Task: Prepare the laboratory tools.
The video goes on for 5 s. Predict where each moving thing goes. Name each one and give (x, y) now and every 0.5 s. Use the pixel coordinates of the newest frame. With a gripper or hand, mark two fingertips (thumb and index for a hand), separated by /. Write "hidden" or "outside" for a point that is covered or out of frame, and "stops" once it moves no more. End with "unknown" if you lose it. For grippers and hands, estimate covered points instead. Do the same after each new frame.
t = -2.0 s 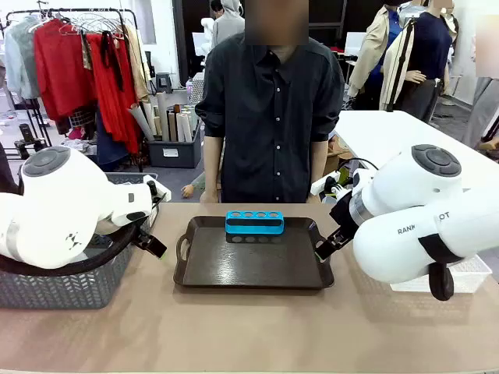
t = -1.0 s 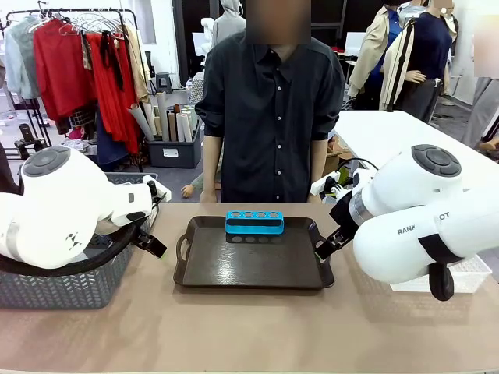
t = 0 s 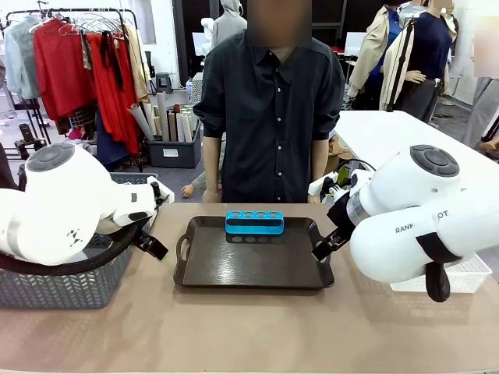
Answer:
yellow test tube with blue cap: hidden hidden hidden (419, 235) (419, 235) (419, 235) (419, 235) (419, 235) (419, 235) (420, 233) (370, 186)
left gripper: (165, 259)/(161, 261) (163, 234)/(159, 236) (161, 208)/(157, 211) (157, 186)/(153, 189) (153, 172)/(149, 176) (153, 165)/(149, 170) (154, 164)/(150, 169) (154, 164)/(150, 169) (129, 159)/(123, 161) (88, 177)/(83, 179) (83, 185)/(78, 186)
right gripper: (313, 256)/(317, 261) (316, 230)/(320, 235) (320, 205)/(324, 209) (328, 177)/(332, 182) (339, 157)/(343, 163) stops
hand on the left: (219, 209)/(213, 215) (220, 209)/(214, 215) (221, 209)/(215, 215) (222, 209)/(216, 215) (221, 209)/(215, 215) (221, 209)/(215, 215) (222, 208)/(216, 214) (223, 205)/(217, 210) (222, 200)/(217, 205) (223, 200)/(217, 204) (222, 203)/(215, 209)
hand on the right: (308, 210)/(313, 217) (308, 210)/(313, 217) (307, 210)/(313, 217) (307, 210)/(312, 217) (309, 210)/(314, 217) (325, 209)/(332, 216) (358, 202)/(366, 207) (392, 190)/(403, 190) (417, 227)/(431, 230) (419, 234)/(436, 237) (370, 188)/(381, 184)

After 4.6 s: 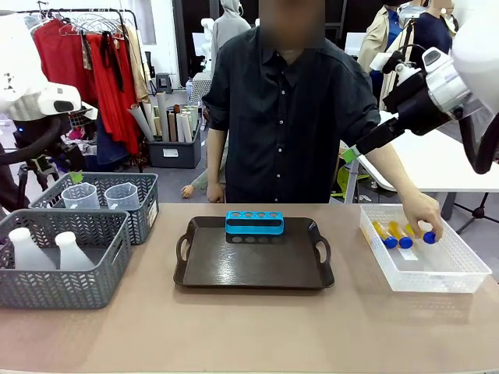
yellow test tube with blue cap: (420, 233) (357, 175) (299, 122) (274, 90) (268, 51) (265, 30) (268, 65) (273, 150) (274, 196) (274, 211) (274, 214)
clear plastic measuring cup: (81, 203) (81, 203) (81, 203) (81, 203) (81, 203) (81, 203) (82, 202) (83, 202) (78, 187) (71, 162) (82, 137)
left gripper: (80, 181)/(75, 182) (84, 186)/(78, 187) (87, 192)/(75, 191) (92, 200)/(57, 196) (94, 206)/(56, 204) (95, 211)/(57, 210) (86, 214)/(62, 214) (75, 215)/(67, 215) (69, 200)/(62, 199) (61, 175)/(53, 173) (69, 152)/(61, 151)
hand on the left: (224, 199)/(218, 204) (221, 204)/(215, 210) (219, 208)/(212, 214) (217, 208)/(210, 214) (216, 208)/(210, 214) (216, 208)/(210, 214) (217, 208)/(211, 214) (220, 206)/(214, 212) (225, 203)/(219, 208) (231, 199)/(226, 203) (235, 198)/(230, 203)
hand on the right: (419, 235)/(437, 238) (358, 176)/(367, 171) (300, 121)/(302, 109) (269, 83)/(273, 71) (260, 40)/(270, 33) (256, 17)/(269, 15) (261, 54)/(272, 54) (266, 141)/(276, 141) (270, 181)/(282, 185) (276, 184)/(293, 198) (314, 192)/(323, 199)

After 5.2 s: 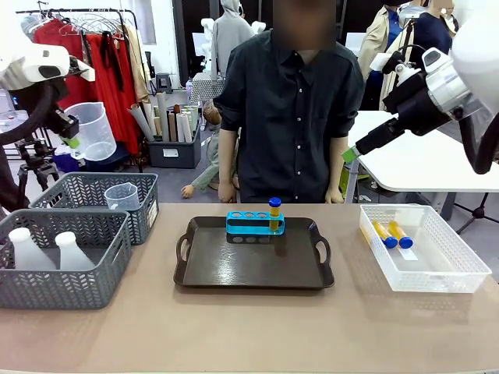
yellow test tube with blue cap: (400, 235) (400, 235) (400, 235) (400, 235) (402, 235) (408, 233) (412, 224) (389, 174) (321, 115) (274, 78) (252, 52)
clear plastic measuring cup: (91, 132) (91, 135) (106, 121) (141, 95) (196, 99) (251, 131) (272, 174) (280, 194) (280, 202) (283, 217) (287, 235)
left gripper: (76, 146)/(69, 146) (76, 149)/(69, 148) (89, 135)/(82, 134) (123, 108)/(116, 108) (175, 108)/(168, 107) (227, 136)/(221, 134) (249, 175)/(243, 174) (257, 194)/(252, 193) (258, 203)/(252, 201) (261, 217)/(256, 215) (266, 233)/(261, 232)
hand on the left: (235, 198)/(230, 203) (236, 200)/(232, 206) (230, 200)/(225, 205) (227, 199)/(222, 204) (228, 198)/(222, 203) (228, 197)/(223, 202) (227, 198)/(222, 203) (224, 200)/(219, 205) (222, 203)/(217, 209) (221, 205)/(215, 211) (219, 206)/(214, 211)
hand on the right: (326, 202)/(331, 207) (324, 205)/(331, 211) (349, 199)/(357, 202) (381, 200)/(392, 200) (396, 216)/(412, 218) (400, 233)/(421, 240) (409, 222)/(430, 223) (387, 172)/(406, 168) (320, 115)/(329, 101) (278, 77)/(275, 68) (261, 45)/(248, 51)

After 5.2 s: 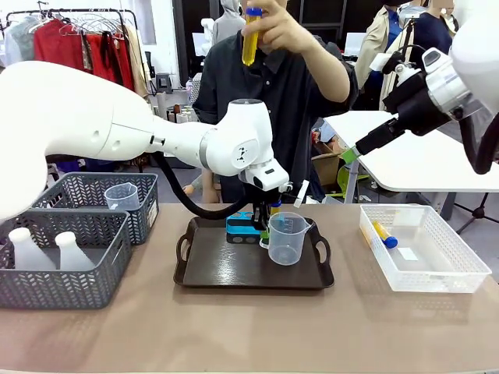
yellow test tube with blue cap: (251, 37) (251, 15) (256, 7) (259, 32) (258, 98) (257, 182) (260, 205) (261, 213) stops
left gripper: (266, 238)/(260, 236) (264, 239)/(258, 237) (257, 232)/(253, 231) (226, 219)/(220, 219) (180, 208)/(171, 206) (147, 219)/(124, 207) (138, 229)/(106, 216) (126, 235)/(90, 224) (102, 240)/(59, 237) (91, 242)/(45, 243) (90, 246)/(48, 247)
hand on the left: (218, 206)/(212, 211) (216, 206)/(211, 212) (217, 206)/(211, 212) (219, 206)/(213, 212) (221, 205)/(215, 211) (222, 202)/(217, 207) (226, 199)/(221, 204) (234, 197)/(229, 203) stops
hand on the right: (257, 22)/(242, 32) (257, 7)/(246, 9) (261, 2)/(253, 0) (263, 24)/(251, 19) (255, 88)/(255, 72) (257, 174)/(256, 166) (257, 192)/(262, 197) (285, 169)/(297, 178) (315, 196)/(323, 203) (327, 205)/(333, 211) (320, 202)/(327, 207)

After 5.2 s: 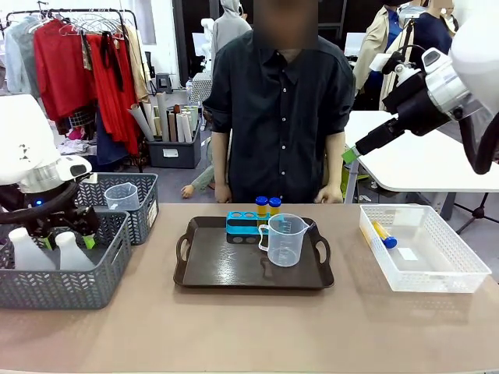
yellow test tube with blue cap: (384, 235) (384, 235) (389, 232) (390, 211) (328, 146) (274, 89) (261, 52) (261, 27) (261, 2) (249, 74) (245, 170)
translucent white conical flask: (75, 259) (77, 260) (72, 243) (62, 202) (93, 130) (167, 109) (206, 117) (215, 128) (224, 139) (217, 176) (230, 211)
left gripper: (90, 248)/(50, 249) (82, 249)/(61, 250) (76, 231)/(53, 231) (64, 187)/(41, 186) (95, 114)/(71, 111) (167, 93)/(148, 88) (204, 102)/(188, 96) (214, 114)/(198, 108) (223, 125)/(208, 121) (218, 163)/(204, 158) (231, 197)/(218, 192)
hand on the left: (231, 199)/(225, 205) (225, 199)/(220, 205) (224, 198)/(219, 204) (224, 198)/(219, 204) (223, 200)/(217, 206) (222, 202)/(216, 207) (221, 203)/(216, 209) (221, 204)/(216, 209) (221, 205)/(215, 210) (223, 205)/(217, 211) (225, 203)/(220, 208)
hand on the right: (316, 201)/(324, 206) (375, 203)/(387, 207) (384, 226)/(400, 232) (382, 211)/(400, 213) (320, 142)/(334, 134) (265, 86)/(276, 69) (252, 49)/(262, 32) (254, 25)/(264, 16) (256, 2)/(267, 0) (245, 69)/(250, 59) (244, 163)/(241, 156)

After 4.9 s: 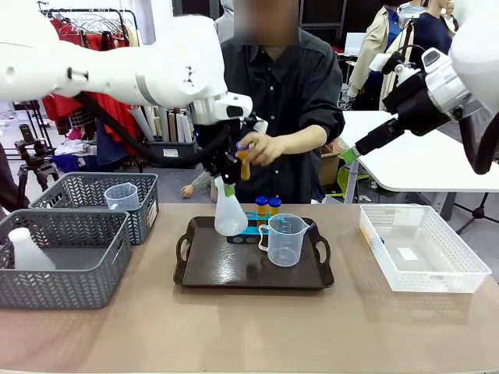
yellow test tube with blue cap: (244, 162) (247, 203) (248, 208) (249, 213) stops
yellow test tube with blue cap: (372, 236) (372, 236) (372, 236) (372, 236) (372, 236) (372, 236) (373, 236) (376, 236) (379, 236) (384, 225) (389, 209)
translucent white conical flask: (229, 209) (235, 218) (221, 210) (206, 202) (204, 201) (205, 204) (209, 211) (219, 220) (228, 230) (232, 238) (230, 243)
left gripper: (230, 195)/(218, 190) (235, 204)/(222, 199) (221, 196)/(207, 191) (206, 188)/(192, 183) (203, 187)/(190, 183) (204, 190)/(191, 185) (209, 197)/(197, 193) (220, 208)/(208, 203) (230, 218)/(219, 213) (235, 228)/(225, 222) (233, 232)/(223, 227)
hand on the left: (225, 203)/(219, 209) (227, 200)/(221, 206) (232, 199)/(227, 205) (238, 198)/(232, 204) (237, 201)/(232, 207) (235, 202)/(230, 207) (231, 200)/(225, 205) stops
hand on the right: (243, 157)/(239, 146) (245, 186)/(250, 199) (282, 188)/(290, 198) (319, 190)/(330, 197) (327, 202)/(334, 207) (323, 204)/(330, 210) (329, 207)/(337, 214) (347, 216)/(358, 225) (364, 225)/(380, 236) (378, 221)/(398, 228) (384, 209)/(405, 206)

